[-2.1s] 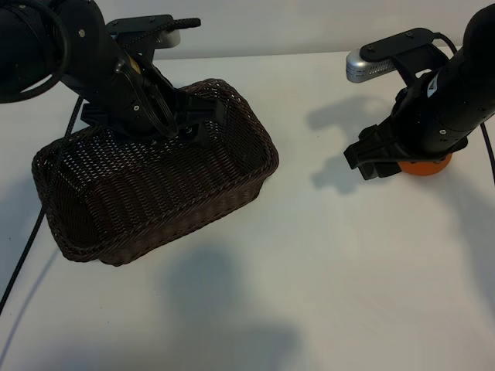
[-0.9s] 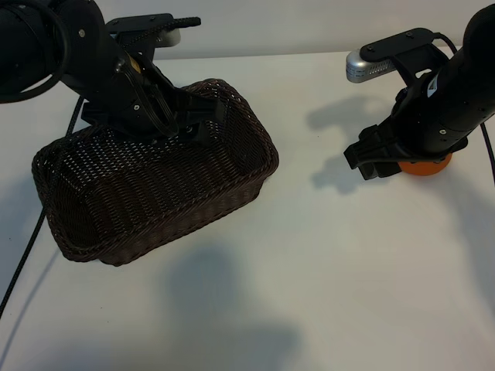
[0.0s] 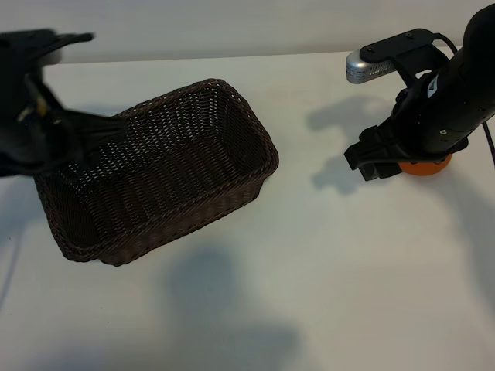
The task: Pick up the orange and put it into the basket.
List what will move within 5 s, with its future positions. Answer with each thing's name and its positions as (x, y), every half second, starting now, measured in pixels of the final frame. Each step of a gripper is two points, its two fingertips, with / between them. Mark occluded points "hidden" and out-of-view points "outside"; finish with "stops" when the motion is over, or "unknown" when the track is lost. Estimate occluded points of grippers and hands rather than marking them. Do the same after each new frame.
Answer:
dark brown wicker basket: (155, 172) (155, 172) (155, 172) (156, 171) (158, 170) (158, 170) (158, 170) (169, 181) (172, 179) (172, 158) (184, 127)
robot's left gripper: (43, 166)/(92, 160) (28, 215)/(71, 198) (17, 212)/(59, 193) (58, 221)/(95, 203) (73, 229)/(109, 213) (67, 228)/(103, 212) (68, 234)/(104, 218) (74, 230)/(99, 218) (76, 213)/(101, 201) (74, 184)/(88, 175) (83, 141)/(96, 132)
robot's right gripper: (368, 172)/(406, 158) (371, 175)/(407, 161) (371, 175)/(407, 161) (372, 177)/(408, 163) (373, 178)/(409, 164) (373, 178)/(409, 164) (373, 179)/(409, 165) stops

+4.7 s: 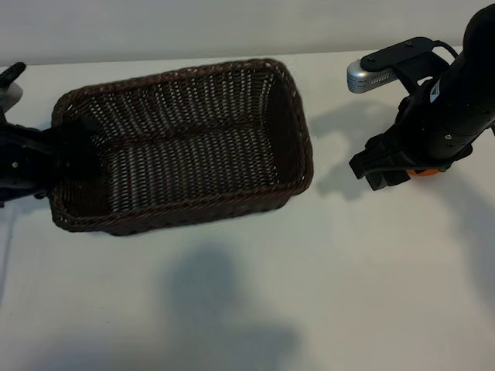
dark brown wicker basket: (183, 146) (184, 116) (227, 114) (235, 129) (237, 140) (238, 146) stops
robot's left gripper: (84, 176)/(97, 167) (90, 133)/(103, 124) (138, 122)/(151, 115) (157, 140)/(169, 133) (154, 146)/(167, 140) (150, 154)/(180, 139) (131, 141)/(167, 129) (66, 112)/(109, 110) outside/(6, 89) outside outside

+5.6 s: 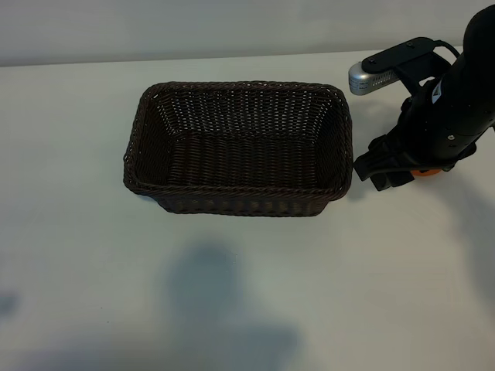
orange: (420, 148) (420, 148) (420, 148) (420, 148) (420, 148) (420, 148) (420, 148) (426, 145) (454, 120) (433, 116) (365, 105)
robot's right gripper: (380, 182)/(415, 167) (378, 180)/(413, 165) (377, 177)/(412, 162) (379, 150)/(416, 139) (429, 110)/(470, 106) (411, 122)/(448, 117) (401, 136)/(436, 131) (421, 141)/(426, 140) (451, 114)/(457, 113) (449, 94)/(454, 93) (355, 80)/(360, 78)

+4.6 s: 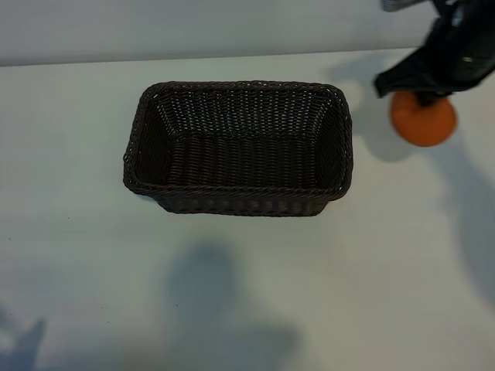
orange: (423, 116) (344, 102) (300, 130) (280, 151) (275, 163) (273, 169) stops
robot's right gripper: (420, 97)/(426, 95) (343, 79)/(348, 77) (291, 113)/(295, 110) (273, 151)/(277, 148) (248, 151)/(280, 135) (286, 74)/(324, 57) (444, 23)/(485, 17) outside outside outside outside

